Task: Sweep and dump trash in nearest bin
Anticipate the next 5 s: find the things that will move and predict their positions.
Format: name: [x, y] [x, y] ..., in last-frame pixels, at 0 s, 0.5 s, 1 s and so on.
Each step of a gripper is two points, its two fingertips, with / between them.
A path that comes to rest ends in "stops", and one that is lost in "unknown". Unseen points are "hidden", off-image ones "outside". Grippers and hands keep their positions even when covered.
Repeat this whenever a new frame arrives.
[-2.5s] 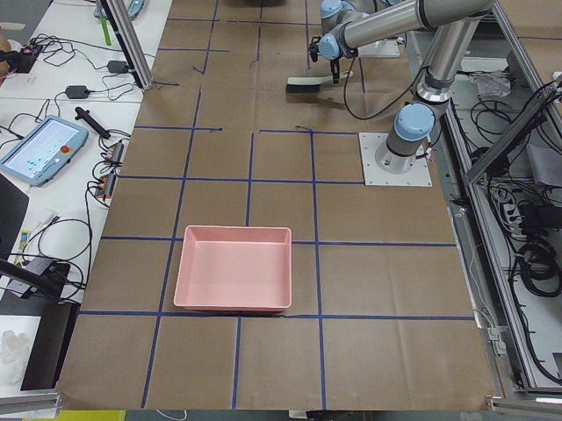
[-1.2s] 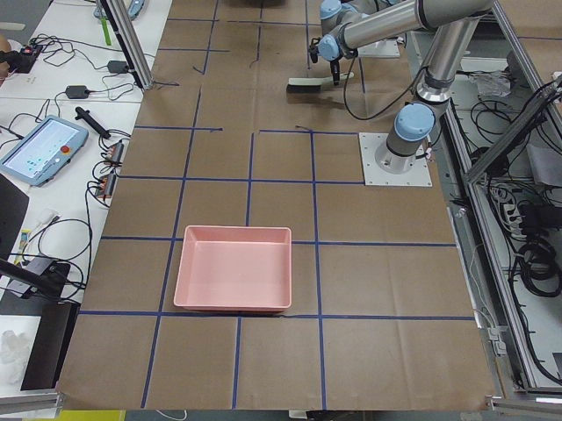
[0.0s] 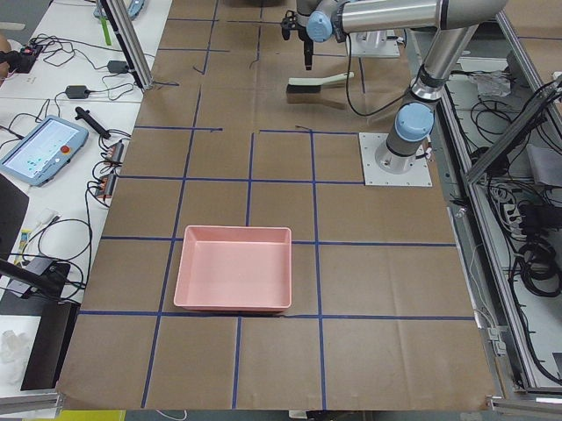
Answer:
robot's left gripper: [308, 71]/[309, 55] [294, 72]/[296, 56] [286, 82]/[286, 65] [284, 87]/[284, 71] [285, 83]/[285, 66] [287, 83]/[287, 66] [289, 82]/[289, 65] stops

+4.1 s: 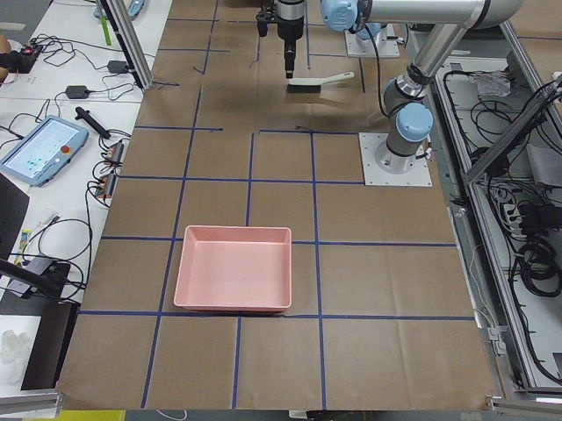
pale green dustpan: hidden hidden [197, 15] [202, 29] [212, 54] [220, 69] [224, 78] [224, 82] stops
robot's right gripper: outside outside outside [235, 29]/[232, 24] [244, 50]/[243, 46] [251, 68]/[251, 63] [253, 75]/[253, 70] [252, 79]/[252, 74] [252, 80]/[252, 75] [250, 78]/[251, 66] [254, 57]/[255, 43]

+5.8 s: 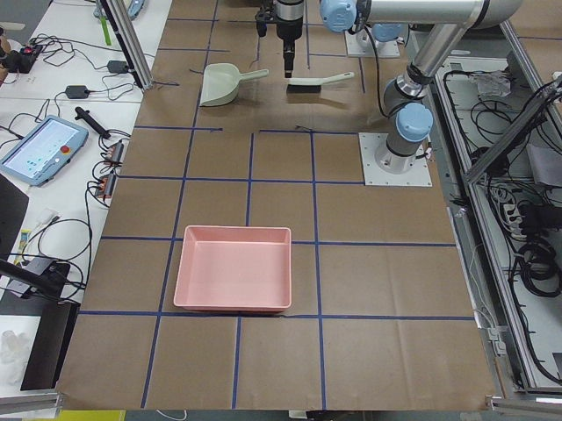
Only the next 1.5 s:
robot's right gripper: [278, 0]/outside outside outside outside

